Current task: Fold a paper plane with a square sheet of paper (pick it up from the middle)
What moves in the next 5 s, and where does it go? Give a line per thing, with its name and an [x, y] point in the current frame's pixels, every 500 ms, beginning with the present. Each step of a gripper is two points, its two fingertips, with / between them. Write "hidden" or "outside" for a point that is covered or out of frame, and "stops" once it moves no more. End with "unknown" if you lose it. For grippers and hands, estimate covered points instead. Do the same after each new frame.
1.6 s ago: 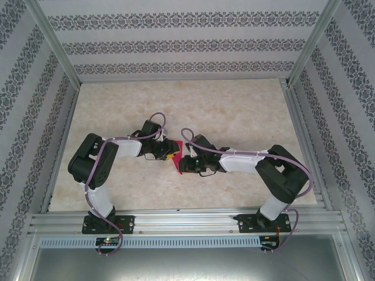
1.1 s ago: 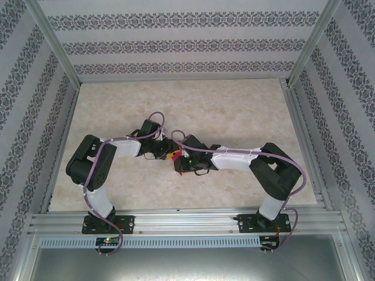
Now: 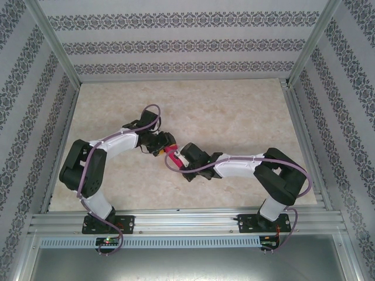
robot's left gripper: [165, 151]/[174, 145] [168, 151]/[168, 151] [169, 153]/[169, 152] [169, 153]/[169, 153] [168, 155]/[168, 154] [168, 155]/[168, 155] [166, 156]/[169, 154] [159, 149]/[167, 144] [161, 155]/[167, 150] [161, 152]/[171, 144] [164, 153]/[171, 149]
robot's right gripper: [183, 170]/[184, 169] [184, 170]/[187, 167] [179, 168]/[182, 165] [180, 167]/[180, 167] [177, 168]/[180, 165] [177, 167]/[179, 165] [177, 166]/[177, 166] [179, 165]/[179, 165] [179, 166]/[179, 166] [178, 163]/[178, 163] [178, 167]/[178, 167]

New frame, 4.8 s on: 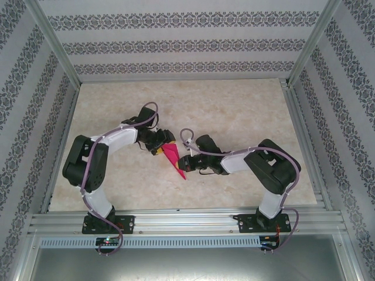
robot's left gripper: [164, 150]/[174, 143] [167, 152]/[167, 152] [166, 153]/[166, 152] [166, 153]/[166, 153] [166, 154]/[166, 154] [155, 148]/[163, 143] [152, 153]/[159, 147] [159, 155]/[164, 150] [170, 153]/[175, 150] [174, 157]/[179, 154] [175, 159]/[180, 156]

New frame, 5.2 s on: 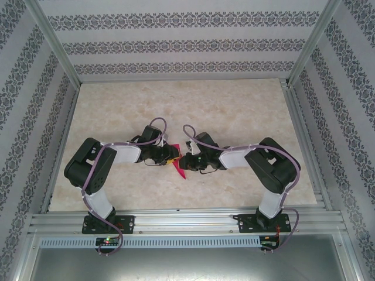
robot's right gripper: [179, 166]/[181, 167] [179, 172]/[179, 173] [179, 176]/[182, 176] [179, 178]/[185, 176] [179, 176]/[183, 175] [181, 177]/[185, 175] [179, 175]/[182, 174] [176, 176]/[182, 175] [177, 177]/[184, 174] [182, 176]/[183, 175] [182, 178]/[188, 175]

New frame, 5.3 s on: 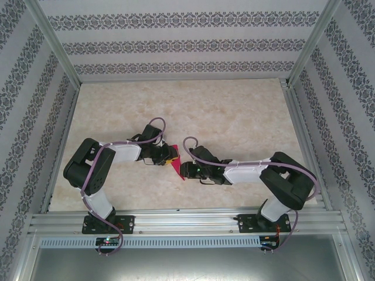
robot's right gripper: [181, 170]/[186, 171] [179, 170]/[179, 170] [176, 173]/[177, 173] [176, 177]/[177, 177] [175, 178]/[177, 179] [176, 180]/[177, 180] [178, 183]/[180, 182] [179, 183]/[182, 183] [173, 174]/[173, 174] [170, 178]/[170, 178] [173, 177]/[173, 177]

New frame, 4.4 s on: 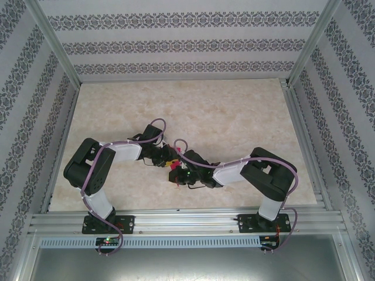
robot's left gripper: [174, 162]/[178, 160] [174, 162]/[178, 160] [173, 162]/[177, 160] [173, 162]/[177, 160] [173, 162]/[177, 160] [173, 162]/[177, 160] [173, 162]/[177, 160] [173, 162]/[178, 159] [171, 152]/[178, 149] [172, 156]/[178, 153] [174, 161]/[181, 158]
robot's right gripper: [169, 179]/[169, 179] [172, 175]/[173, 175] [172, 180]/[172, 180] [174, 185]/[174, 185] [175, 183]/[176, 183] [173, 175]/[174, 176] [175, 175]/[176, 176] [173, 174]/[173, 174] [176, 176]/[177, 176] stops

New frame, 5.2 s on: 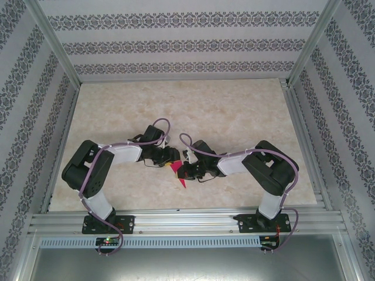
red folded paper: [176, 164] [175, 163] [175, 163] [175, 162] [177, 162] [178, 161] [179, 161] [178, 160] [176, 157] stops
robot's left gripper: [173, 162]/[180, 159] [172, 160]/[178, 156] [166, 153]/[172, 149] [157, 141]/[163, 136] [176, 154]/[180, 151] [175, 158]/[179, 156] [175, 158]/[179, 156] [173, 157]/[177, 154] [166, 143]/[175, 139] [162, 149]/[173, 146] [164, 147]/[176, 144]
robot's right gripper: [177, 177]/[178, 177] [178, 177]/[178, 177] [178, 177]/[178, 177] [178, 176]/[178, 176] [179, 174]/[179, 174] [180, 174]/[180, 174] [178, 173]/[178, 174] [185, 183]/[185, 183] [199, 161]/[206, 161] [209, 156]/[221, 159] [186, 156]/[191, 157]

